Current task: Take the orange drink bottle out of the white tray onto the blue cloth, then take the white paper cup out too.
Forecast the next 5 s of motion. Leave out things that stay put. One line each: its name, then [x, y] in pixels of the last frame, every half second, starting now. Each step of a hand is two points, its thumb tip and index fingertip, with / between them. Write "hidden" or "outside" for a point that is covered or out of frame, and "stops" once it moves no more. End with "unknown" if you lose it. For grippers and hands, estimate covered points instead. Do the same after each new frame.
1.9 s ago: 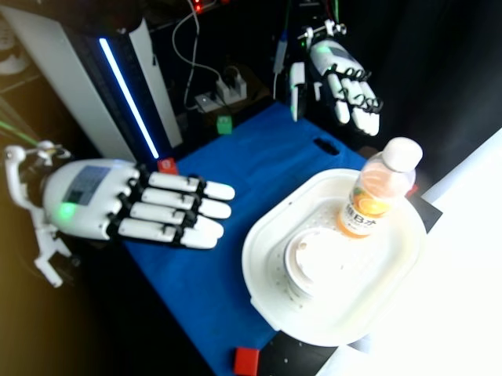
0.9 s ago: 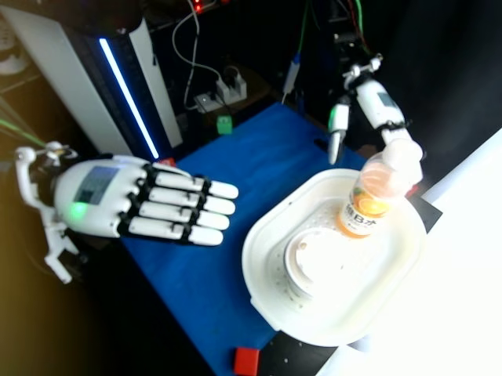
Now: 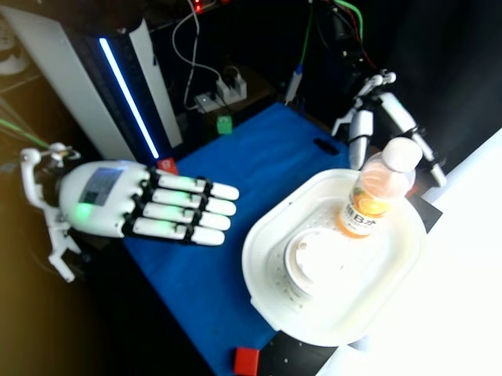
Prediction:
orange drink bottle: [378, 190] [378, 190] [379, 192] [375, 185] [356, 144] [331, 120] [303, 133] [282, 146] stops
white perforated tray: [333, 257] [333, 257] [333, 257] [333, 257] [333, 257] [333, 257] [333, 257] [333, 257] [341, 266] stops
left robot hand: [190, 183]/[238, 194] [190, 185]/[238, 194] [190, 186]/[237, 196] [189, 186]/[236, 196] [188, 188]/[235, 198] [187, 189]/[234, 200] [186, 190]/[234, 201] [186, 191]/[233, 203] [186, 191]/[233, 202] [201, 192]/[249, 203] [274, 205]/[330, 218]
right robot hand: [355, 168]/[443, 184] [344, 166]/[448, 183] [336, 183]/[441, 206] [333, 193]/[403, 217] [321, 162]/[377, 180] [305, 141]/[352, 154] [287, 147]/[321, 163] [271, 150]/[300, 172] [257, 118]/[318, 147] [285, 103]/[344, 118] [297, 112]/[350, 123]

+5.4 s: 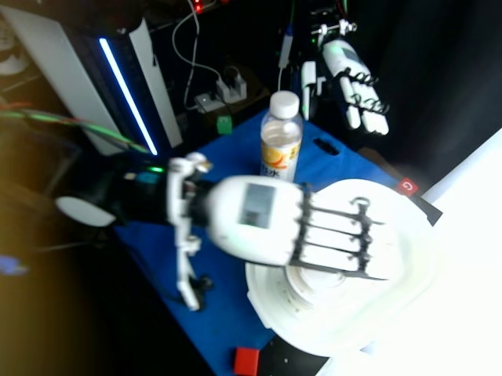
white paper cup with lid: [318, 273] hidden hidden hidden hidden hidden [193, 176] [196, 183] [197, 191] [188, 189] [188, 189]
white perforated tray: [341, 266] [341, 266] [341, 266] [332, 266] [320, 265] [319, 265] stops
left robot hand: [333, 215]/[395, 230] [331, 238]/[395, 261] [329, 261]/[395, 292] [319, 268]/[381, 300] [299, 257]/[354, 285] [252, 218]/[303, 239] [205, 179]/[252, 193] [189, 169]/[238, 179] [191, 172]/[243, 181] [183, 154]/[232, 158] [167, 142]/[217, 132]

